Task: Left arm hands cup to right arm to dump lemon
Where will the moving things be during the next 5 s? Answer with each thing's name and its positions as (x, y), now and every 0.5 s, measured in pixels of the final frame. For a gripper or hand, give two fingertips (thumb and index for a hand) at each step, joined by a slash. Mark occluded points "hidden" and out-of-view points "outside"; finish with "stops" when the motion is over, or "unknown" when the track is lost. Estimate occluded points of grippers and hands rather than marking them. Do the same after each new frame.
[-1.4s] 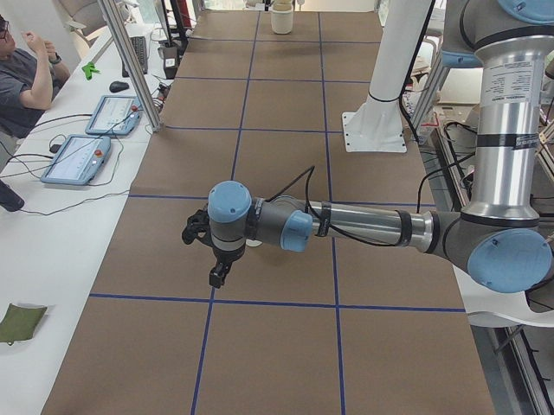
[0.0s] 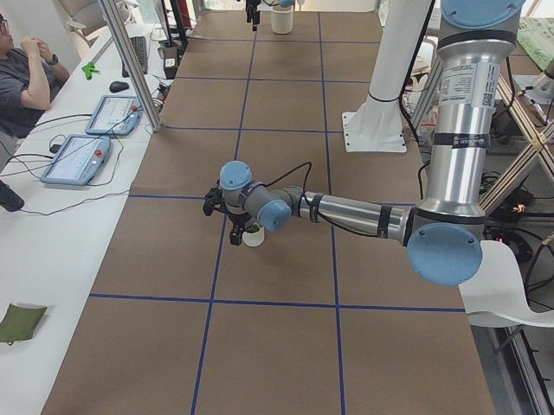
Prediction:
white cup: (253, 235) (252, 233) (251, 231) (237, 200) (218, 157) (209, 123) (215, 101) (221, 90) (228, 85) (234, 79) (238, 77)
lemon: (253, 231) (252, 229) (251, 226) (237, 195) (218, 153) (206, 127) hidden hidden hidden hidden hidden
human hand on the left: (29, 40)/(37, 41) (29, 41)/(38, 41) (29, 41)/(38, 42) (34, 48)/(43, 50) (42, 56)/(50, 60) (47, 62)/(55, 67) (47, 62)/(55, 67) (47, 62)/(55, 67) (46, 62)/(54, 66) (45, 61)/(53, 65) (33, 54)/(42, 55)
human hand on the right: (36, 40)/(30, 39) (36, 40)/(30, 39) (36, 41)/(30, 40) (40, 47)/(34, 47) (46, 56)/(41, 56) (50, 62)/(45, 62) (51, 62)/(46, 63) (51, 62)/(46, 62) (51, 61)/(46, 61) (49, 60)/(44, 60) (40, 52)/(34, 53)
robot's left gripper: (238, 242)/(246, 220) (241, 244)/(247, 228) (245, 236)/(246, 235) (238, 220)/(239, 219) (216, 167)/(216, 167) (215, 118)/(215, 117) (223, 98)/(223, 97) (223, 90)/(222, 89) (229, 86)/(228, 85) (242, 80)/(241, 79) (247, 76)/(246, 76)
robot's right gripper: (255, 31)/(250, 24) (255, 31)/(250, 24) (255, 31)/(249, 23) (247, 31)/(241, 23) (238, 39)/(229, 31) (233, 59)/(222, 49) (235, 72)/(222, 61) (243, 82)/(231, 69) stops

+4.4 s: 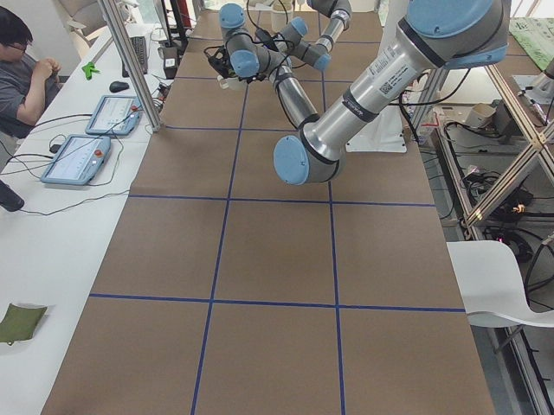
white cup: (234, 80) (237, 77) (239, 76) (239, 75) (240, 74) (240, 73) (239, 71) (237, 63) (236, 55) (238, 39) (247, 24)
lemon: hidden hidden hidden hidden hidden hidden hidden hidden (236, 55) (239, 40) hidden
human hand on the left: (46, 61)/(54, 66) (34, 55)/(43, 55) (23, 51)/(32, 51) stops
human hand on the right: (50, 61)/(45, 61) (41, 53)/(36, 54) (32, 49)/(26, 49) (30, 48)/(24, 49) (28, 48)/(22, 48) (27, 47)/(21, 47) (27, 47)/(21, 46) (29, 49)/(23, 49) stops
robot's left gripper: (241, 80)/(240, 80) (246, 76)/(246, 76) (248, 77)/(247, 76) (248, 76)/(247, 75) (249, 74)/(248, 74) (249, 73)/(248, 72) (252, 77)/(242, 64) (234, 88)/(223, 69) (222, 125)/(215, 105) (209, 177)/(213, 156) (203, 215)/(215, 194)
robot's right gripper: (246, 82)/(234, 68) (246, 82)/(235, 68) (245, 81)/(234, 67) (245, 81)/(234, 67) (245, 81)/(234, 67) (244, 81)/(234, 67) (244, 81)/(234, 67) (243, 78)/(234, 65) (240, 69)/(232, 57) (242, 53)/(235, 43) (250, 38)/(244, 29)

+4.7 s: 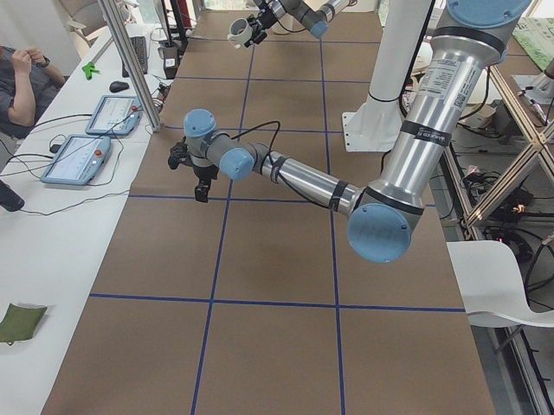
white cup: (240, 32) (253, 17) (264, 10) (269, 7) hidden hidden hidden hidden hidden hidden hidden
robot's left gripper: (205, 201)/(214, 180) (202, 219)/(215, 198) (205, 228)/(218, 207) (206, 231)/(220, 209) (207, 226)/(221, 205) (210, 218)/(224, 198) stops
robot's right gripper: (245, 46)/(239, 36) (257, 31)/(252, 23) (266, 19)/(263, 16) (272, 6)/(271, 10) outside/(275, 4) outside/(279, 2) outside outside outside stops

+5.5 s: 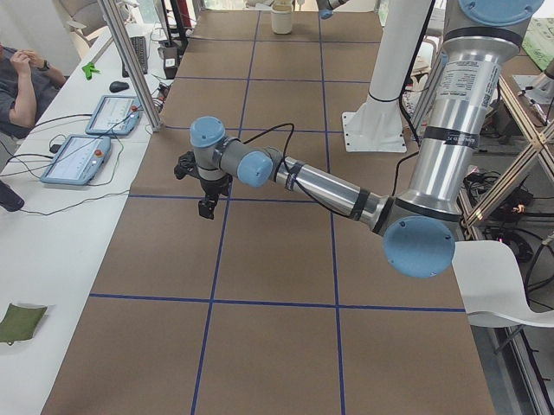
white cup: hidden hidden (259, 3) (250, 17) (237, 38) (225, 58) (222, 68) (222, 77) (222, 85) (225, 87) (228, 88)
robot's left gripper: (211, 218)/(225, 197) (214, 222)/(227, 201) (217, 227)/(230, 206) (218, 228)/(230, 206) (215, 219)/(225, 197) (214, 179)/(217, 156) (222, 140)/(220, 119) (231, 118)/(227, 98) (236, 106)/(229, 86) (240, 97)/(232, 78) (239, 97)/(231, 79)
robot's right gripper: outside outside (266, 7)/(262, 4) (245, 18)/(241, 15) (230, 50)/(226, 45) (228, 70)/(223, 62) (231, 82)/(223, 69) (229, 88)/(221, 74) (226, 96)/(219, 82) (229, 101)/(223, 87) (231, 100)/(225, 86)

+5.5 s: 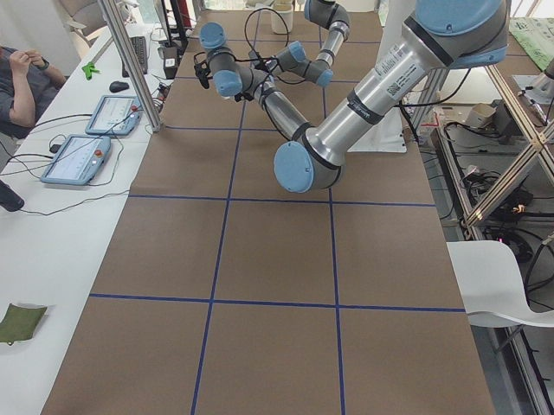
robot's left gripper: (237, 96)/(231, 80) (237, 95)/(231, 83) (237, 96)/(233, 85) (240, 95)/(236, 87) (240, 95)/(238, 89) (240, 95)/(238, 90) stops
robot's right gripper: (235, 99)/(228, 85) (237, 98)/(231, 84) (238, 99)/(231, 85) (238, 99)/(231, 85) (238, 99)/(231, 85) (238, 99)/(231, 85) (238, 99)/(232, 84) (240, 98)/(232, 82) (243, 94)/(235, 79) (257, 94)/(249, 78) (266, 86)/(257, 71)

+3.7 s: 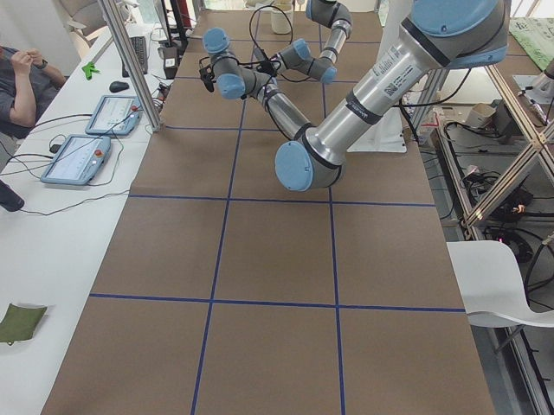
white cup: hidden hidden hidden hidden (217, 108) (222, 137) (230, 177) (236, 204) (242, 224) (244, 227) (245, 229)
robot's left gripper: (240, 93)/(239, 92) (239, 94)/(239, 93) (239, 94)/(239, 93) (237, 97)/(236, 96) (228, 110)/(227, 110) (223, 137)/(222, 136) (229, 180)/(229, 179) (236, 215)/(236, 214) (240, 227)/(240, 226) (237, 233)/(240, 222) (221, 255)/(232, 232)
robot's right gripper: (240, 97)/(233, 81) (248, 93)/(240, 78) (263, 92)/(255, 77) (261, 81)/(253, 66) (243, 75)/(236, 62) (228, 64)/(224, 52) (224, 56)/(221, 46) (225, 44)/(224, 35) (231, 30)/(229, 20) (236, 28)/(234, 18) (241, 25)/(240, 16)

